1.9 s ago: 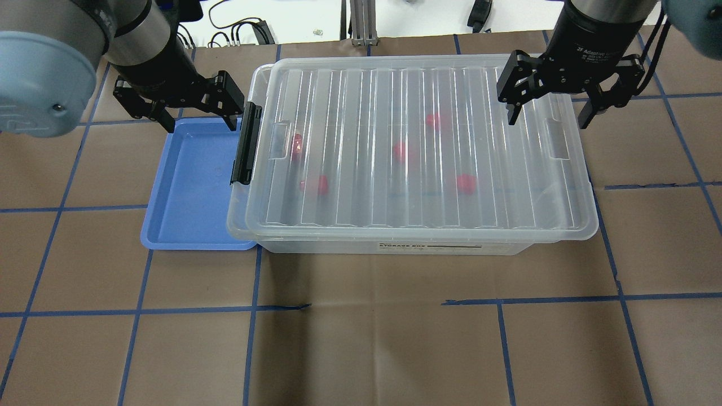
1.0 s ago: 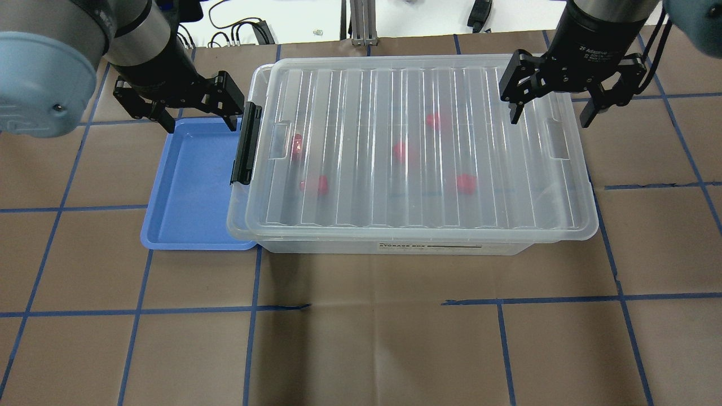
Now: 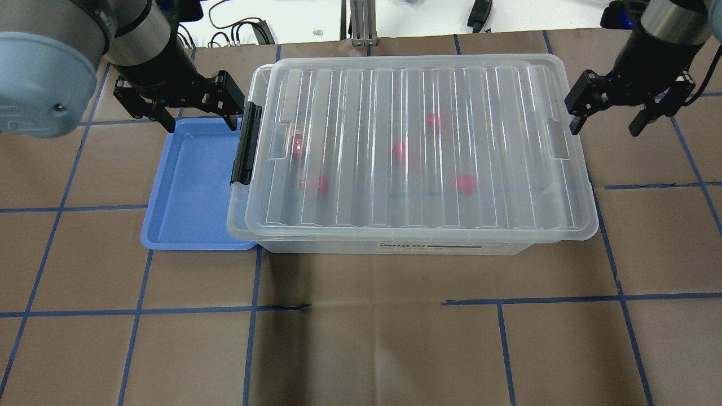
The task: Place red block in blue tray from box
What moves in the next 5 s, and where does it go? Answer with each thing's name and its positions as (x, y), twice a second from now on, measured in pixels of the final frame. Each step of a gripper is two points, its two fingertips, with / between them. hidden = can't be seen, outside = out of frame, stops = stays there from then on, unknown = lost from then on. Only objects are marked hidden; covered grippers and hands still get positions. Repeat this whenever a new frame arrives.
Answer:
clear plastic box lid: (420, 144) (420, 144) (420, 144) (424, 144) (438, 143) (463, 143) (487, 142) (518, 144) (530, 144) stops
robot's left gripper: (177, 128)/(233, 125) (177, 128)/(233, 126) (177, 128)/(233, 126) (177, 128)/(233, 126) (178, 128)/(234, 127) (195, 122)/(243, 135) (215, 118)/(244, 149) (248, 120)/(261, 158) (287, 125)/(292, 163) (302, 147)/(304, 181) (310, 164)/(311, 196)
robot's right gripper: (574, 132)/(630, 133) (574, 160)/(625, 161) (573, 173)/(623, 174) (578, 175)/(628, 173) (595, 170)/(647, 166) (623, 172)/(675, 167) (651, 169)/(703, 163) (685, 173)/outside (707, 167)/outside (720, 121)/outside (634, 81)/(703, 77)

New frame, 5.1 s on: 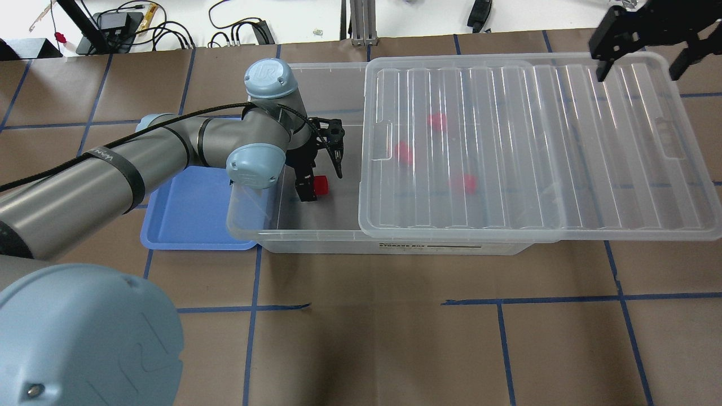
clear plastic box lid: (531, 144) (531, 144) (531, 144) (531, 144) (531, 144) (531, 144) (531, 144) (530, 144) (523, 144) (507, 144) (482, 144)
red block: (315, 185) (315, 181) (305, 157) (253, 139) (196, 144) (192, 165) (205, 179) (215, 189) stops
robot's left gripper: (311, 167)/(312, 198) (313, 176)/(314, 191) (304, 155)/(305, 169) (249, 135)/(250, 151) (191, 142)/(189, 157) (195, 165)/(191, 178) (213, 182)/(210, 194) (215, 178)/(211, 198) (204, 155)/(198, 188) (182, 128)/(180, 165) (193, 131)/(217, 160)
robot's right gripper: (604, 78)/(672, 76) (522, 93)/(587, 96) (515, 110)/(578, 112) (523, 108)/(587, 110) (594, 97)/(659, 101) (707, 112)/outside outside (715, 164)/outside (701, 170)/outside (681, 168)/outside (659, 174)/(712, 178)

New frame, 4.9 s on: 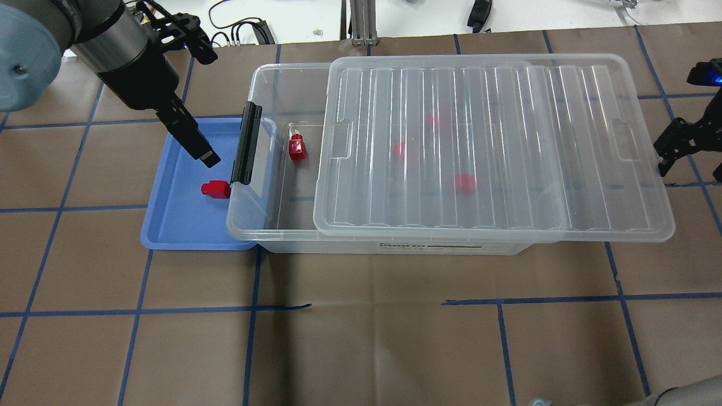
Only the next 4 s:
clear plastic box lid: (485, 144) (460, 144) (440, 144) (431, 144) (423, 144) (416, 143) stops
robot's left gripper: (194, 132)/(214, 162) (183, 128)/(228, 140) (170, 131)/(226, 134) (169, 141)/(226, 143) (169, 141)/(226, 143) (168, 138)/(225, 139) stops
robot's right gripper: (661, 173)/(715, 178) (635, 171)/(686, 174) (614, 169)/(664, 172) (594, 170)/(642, 171) (587, 166)/(635, 165) (597, 126)/(649, 123) (553, 111)/(612, 107) (522, 137)/(584, 134) (512, 140)/(574, 139)

